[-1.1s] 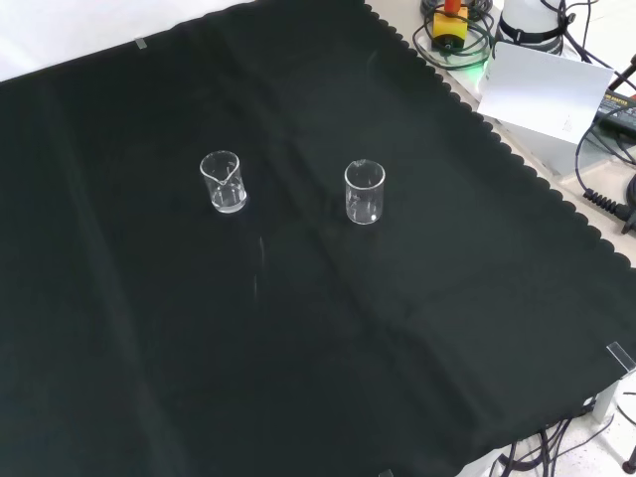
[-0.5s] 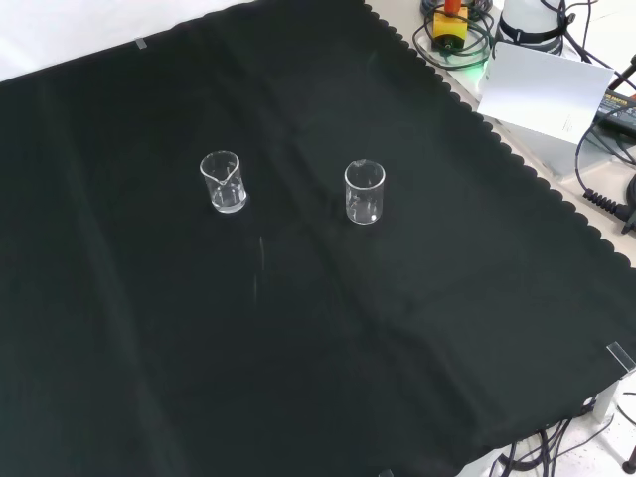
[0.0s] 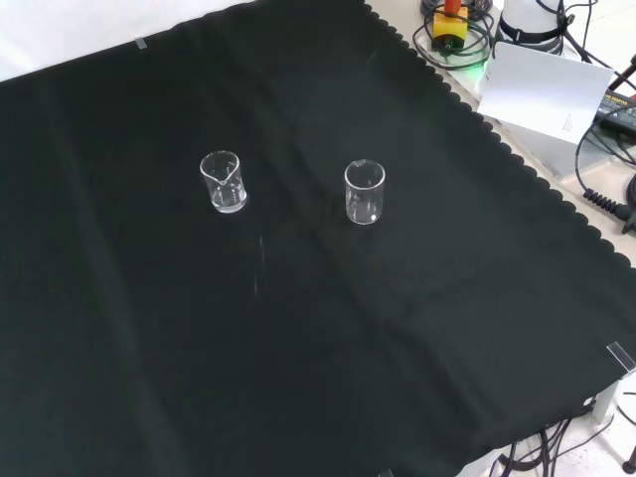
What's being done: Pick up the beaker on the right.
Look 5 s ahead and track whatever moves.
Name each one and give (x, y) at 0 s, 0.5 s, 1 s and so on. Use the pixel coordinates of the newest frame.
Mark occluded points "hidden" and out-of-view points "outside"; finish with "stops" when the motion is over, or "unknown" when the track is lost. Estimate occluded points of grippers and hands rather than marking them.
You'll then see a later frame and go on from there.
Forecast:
robot's hand: outside outside (253, 21) (234, 62) (212, 105) (208, 130) (211, 146) (213, 160) (222, 173) stops

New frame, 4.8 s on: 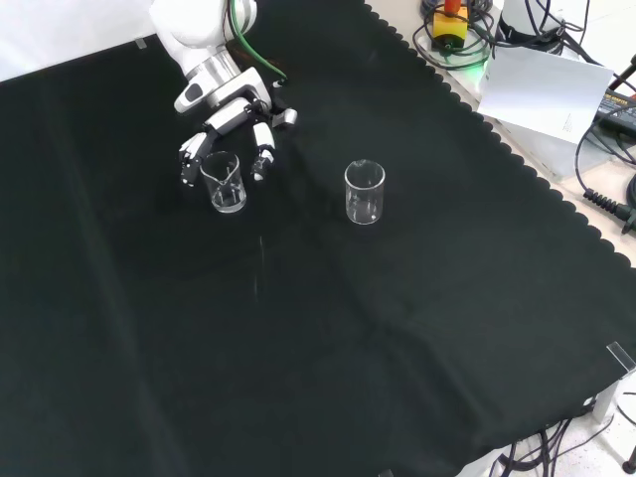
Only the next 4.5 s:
clear glass beaker: (224, 183) (223, 183) (223, 183) (226, 184) (226, 184) (226, 181) (223, 161) (225, 128) (259, 108) (291, 96)
robot's hand: (223, 177) (217, 176) (219, 180) (220, 185) (224, 184) (226, 185) (218, 160) (223, 129) (261, 112) (301, 103)

